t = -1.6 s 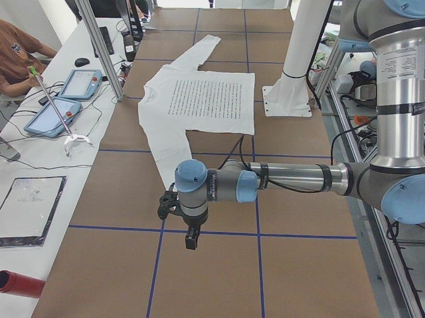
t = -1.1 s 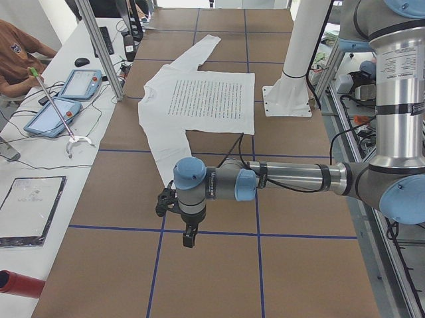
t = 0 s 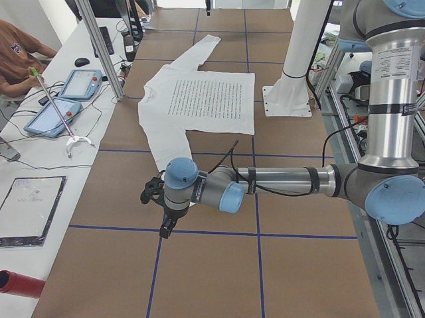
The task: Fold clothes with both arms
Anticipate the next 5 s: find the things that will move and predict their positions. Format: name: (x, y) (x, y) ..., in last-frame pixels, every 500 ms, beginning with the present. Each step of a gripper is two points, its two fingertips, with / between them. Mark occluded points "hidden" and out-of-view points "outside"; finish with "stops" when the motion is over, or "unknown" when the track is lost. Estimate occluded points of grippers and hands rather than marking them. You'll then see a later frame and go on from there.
robot's left gripper: (168, 233)/(180, 212) (165, 228)/(178, 207) (164, 226)/(176, 205) (162, 225)/(175, 204) stops
robot's right gripper: (209, 16)/(208, 12) (209, 30)/(208, 25) (209, 37)/(209, 32) (211, 38)/(211, 33) (212, 39)/(211, 35) (211, 40)/(211, 37) (210, 39)/(210, 38) (208, 37)/(208, 37) (207, 33)/(207, 33) (195, 35)/(195, 35) (179, 43)/(179, 43)

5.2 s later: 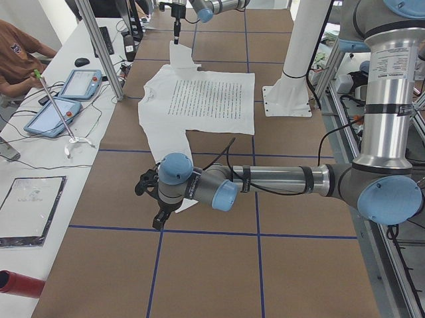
robot's left gripper: (161, 225)/(174, 204) (162, 227)/(175, 206) (163, 228)/(176, 207) (163, 228)/(175, 207) (162, 228)/(175, 207) (162, 228)/(175, 207) (162, 228)/(175, 207) (163, 228)/(176, 207) (162, 227)/(175, 206) (164, 216)/(172, 194) (177, 206)/(180, 185)
robot's right gripper: (176, 45)/(176, 45) (181, 66)/(181, 66) (186, 83)/(186, 83) (191, 90)/(190, 90) (198, 95)/(198, 95) (199, 99)/(199, 99) (192, 108)/(192, 108) (195, 117)/(195, 116) (197, 118)/(194, 111) (191, 99)/(191, 91) (190, 72)/(190, 65)

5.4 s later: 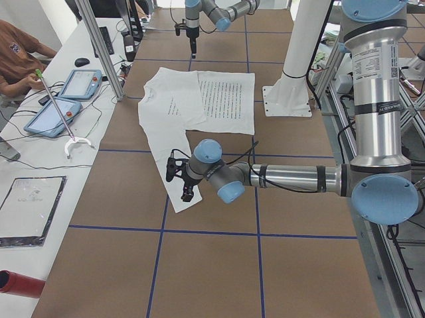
robot's left gripper: (183, 198)/(184, 178) (184, 203)/(185, 184) (180, 209)/(181, 190) (183, 209)/(184, 191) (186, 211)/(187, 193) (186, 213)/(187, 197) (186, 213)/(187, 199) (187, 212)/(188, 199) (187, 211)/(188, 200) (187, 206)/(188, 202) (187, 196)/(187, 195)
robot's right gripper: (194, 58)/(193, 51) (201, 52)/(200, 45) stops

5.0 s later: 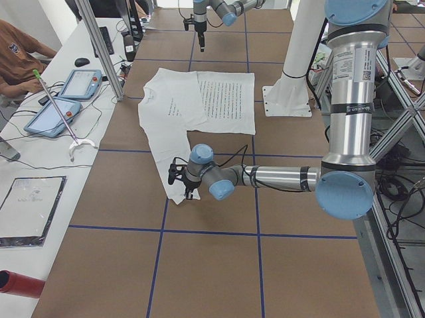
white long-sleeved printed shirt: (189, 114) (191, 110) (193, 107) (195, 103) stops
robot's left gripper: (187, 195)/(187, 194) (184, 161)/(184, 161) (179, 109)/(179, 109) (176, 68)/(176, 67) (189, 57)/(189, 57) (195, 54)/(195, 54) (191, 59)/(191, 59) (194, 72)/(194, 72) (203, 74)/(203, 74) (208, 74)/(208, 74) (210, 75)/(210, 71)
robot's right gripper: (203, 52)/(201, 45) (206, 50)/(204, 43) (211, 47)/(209, 40) stops

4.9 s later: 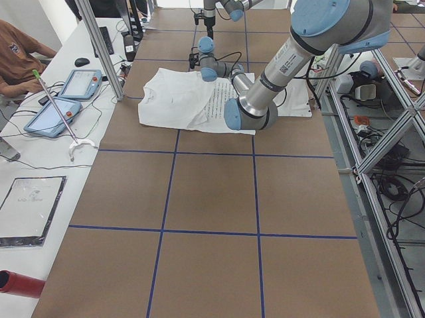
robot's left gripper: (210, 74)/(210, 73) (211, 77)/(211, 65) (209, 85)/(208, 71) (209, 94)/(209, 80) (214, 100)/(216, 86) (217, 100)/(219, 86) stops
robot's right gripper: (211, 45)/(210, 38) (211, 45)/(209, 38) (209, 47)/(208, 40) (217, 57)/(217, 51) (235, 68)/(235, 62) (248, 76)/(248, 69) (249, 77)/(249, 70) stops

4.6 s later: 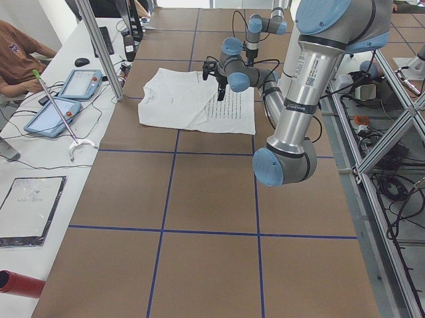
robot's left gripper: (219, 100)/(220, 86) (219, 100)/(220, 86) (219, 100)/(220, 86) (220, 102)/(220, 88) (239, 117)/(237, 104) (250, 132)/(247, 119) (251, 137)/(248, 126) (254, 137)/(251, 127) stops

